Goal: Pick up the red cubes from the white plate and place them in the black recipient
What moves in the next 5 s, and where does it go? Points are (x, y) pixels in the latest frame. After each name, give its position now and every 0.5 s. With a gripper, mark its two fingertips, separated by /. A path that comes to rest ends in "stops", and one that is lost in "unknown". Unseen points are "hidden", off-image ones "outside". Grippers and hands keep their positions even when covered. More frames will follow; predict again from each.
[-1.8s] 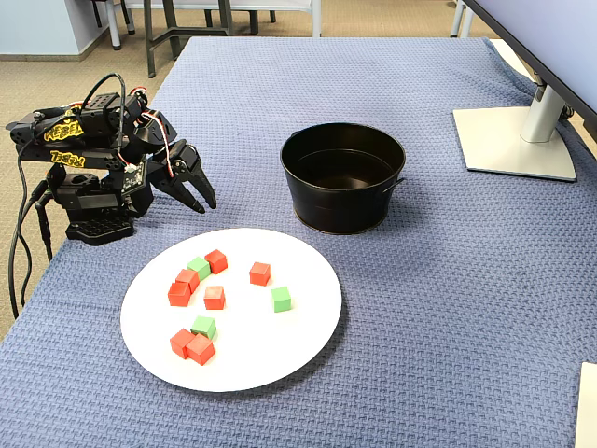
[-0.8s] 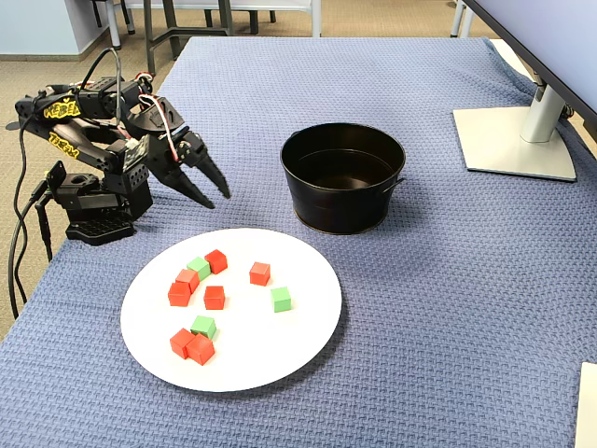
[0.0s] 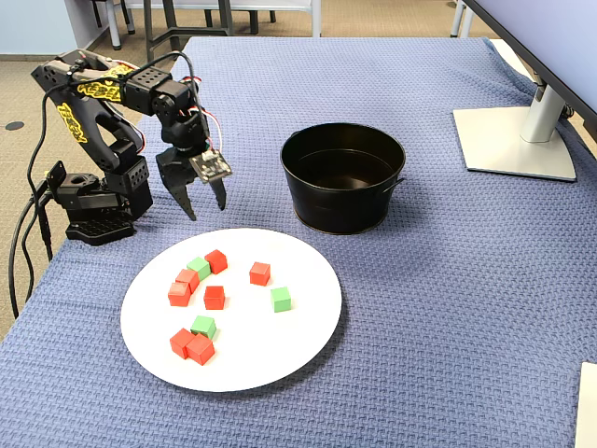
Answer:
red cube: (216, 261) (216, 261) (216, 261) (214, 263) (212, 256) (232, 209) (288, 158) hidden hidden hidden hidden
green cube: (199, 269) (199, 269) (201, 269) (202, 273) (202, 280) stops
gripper: (199, 222)/(213, 217) (190, 251)/(204, 245) (200, 260)/(213, 253) (203, 269)/(217, 262) (205, 270)/(208, 269) (223, 203)/(226, 202) (293, 145)/(295, 143) (313, 123)/(342, 103) (254, 187)/(274, 178) (249, 235)/(266, 234) (250, 267)/(267, 269)

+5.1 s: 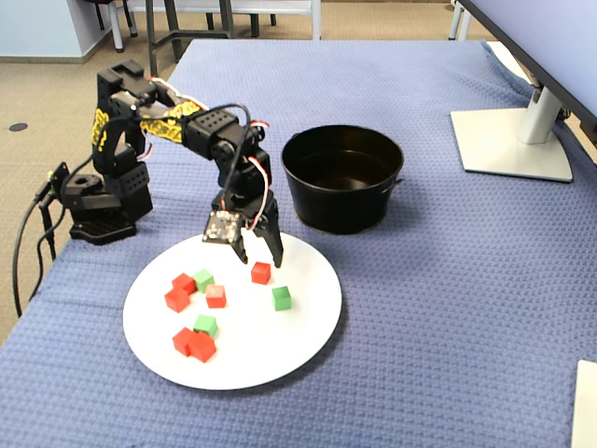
red cube: (260, 273) (260, 273) (275, 227) (289, 181) (312, 168) (322, 180) stops
red cube: (215, 298) (215, 298) (215, 298) (215, 298) (215, 298) (215, 298) (215, 298) (215, 298) (214, 298) (211, 298) (218, 281)
gripper: (251, 268)/(268, 270) (251, 280)/(265, 281) (250, 279)/(254, 279) (263, 224)/(266, 223) (316, 135)/(320, 133) (273, 166)/(296, 157) (211, 265)/(239, 259) (198, 295)/(223, 293) (198, 303)/(217, 300) (200, 310)/(210, 308) (205, 302)/(208, 302)

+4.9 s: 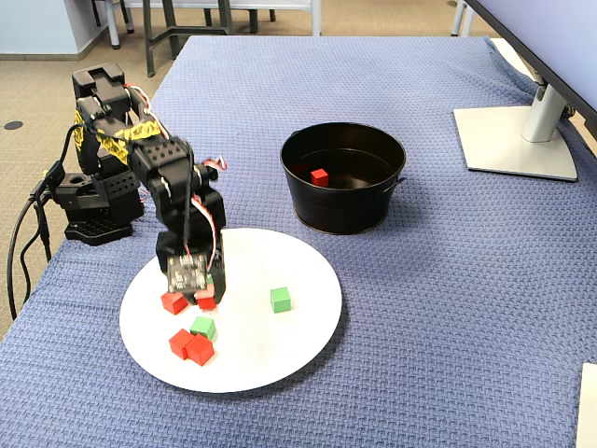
red cube: (205, 298) (271, 213) (311, 162) hidden hidden hidden hidden hidden hidden hidden hidden
red cube: (174, 301) (174, 301) (174, 301) (174, 301) (174, 301) (174, 301) (174, 301) (174, 301) (174, 301) (175, 297) (227, 246)
gripper: (201, 309)/(204, 308) (256, 224)/(259, 223) (321, 157)/(323, 155) (271, 172)/(295, 159) (190, 281)/(212, 279) (164, 306)/(179, 311) (158, 301)/(172, 308) (157, 304)/(172, 311) (167, 306)/(179, 311) (172, 305)/(175, 306) (214, 258)/(217, 259)

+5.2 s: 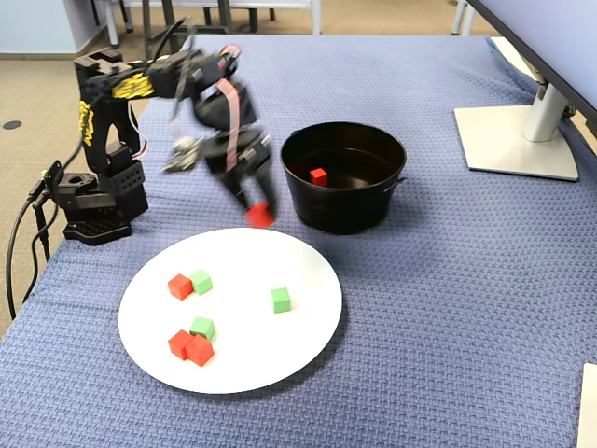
red cube: (259, 216) (316, 158) (330, 193) stops
red cube: (181, 286) (181, 286) (181, 286) (181, 286) (181, 286) (181, 286) (181, 286) (182, 287) (195, 255) (295, 197) (346, 177)
gripper: (262, 220)/(265, 220) (317, 163)/(320, 162) (290, 182)/(311, 174) (175, 287)/(193, 291) (165, 299)/(184, 303) (165, 298)/(176, 303) (174, 293)/(185, 298) (181, 290)/(183, 291) (191, 262)/(193, 263) (306, 198)/(309, 198) (345, 140)/(349, 137)

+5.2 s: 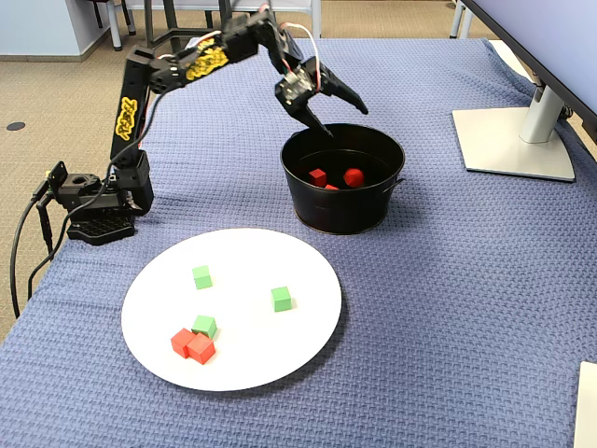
red cube: (183, 343) (183, 343) (183, 343) (182, 343) (181, 343) (192, 325) (222, 277) (252, 230) (296, 210) (344, 197) (372, 189)
gripper: (339, 134)/(362, 119) (247, 247)/(268, 243) (173, 327)/(191, 336) (164, 341)/(181, 353) (167, 350)/(178, 357) (171, 349)/(181, 356) (174, 343)/(177, 344) (234, 254)/(237, 254) (336, 158)/(338, 156) (335, 145)/(357, 131) (218, 258)/(234, 257)

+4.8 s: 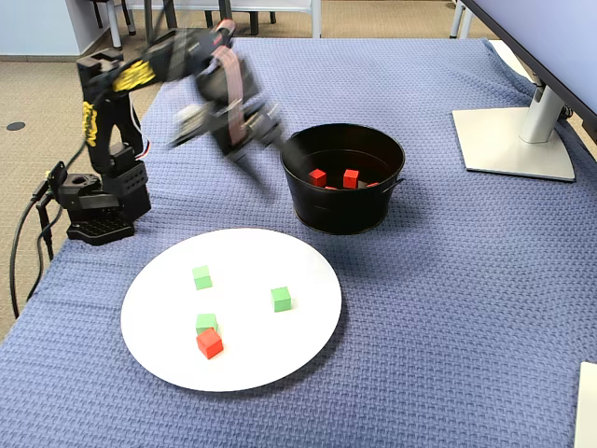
red cube: (209, 344) (209, 344) (209, 344) (209, 344) (209, 345) (208, 346) (208, 344) (210, 337) (233, 280) (317, 171) (365, 182)
gripper: (283, 198)/(304, 189) (179, 324)/(199, 329) (175, 355)/(188, 369) (188, 354)/(198, 371) (202, 353)/(213, 367) (205, 352)/(212, 359) (206, 350)/(212, 356) (210, 347)/(212, 348) (229, 294)/(231, 295) (348, 164)/(350, 163) (347, 131)/(369, 114)

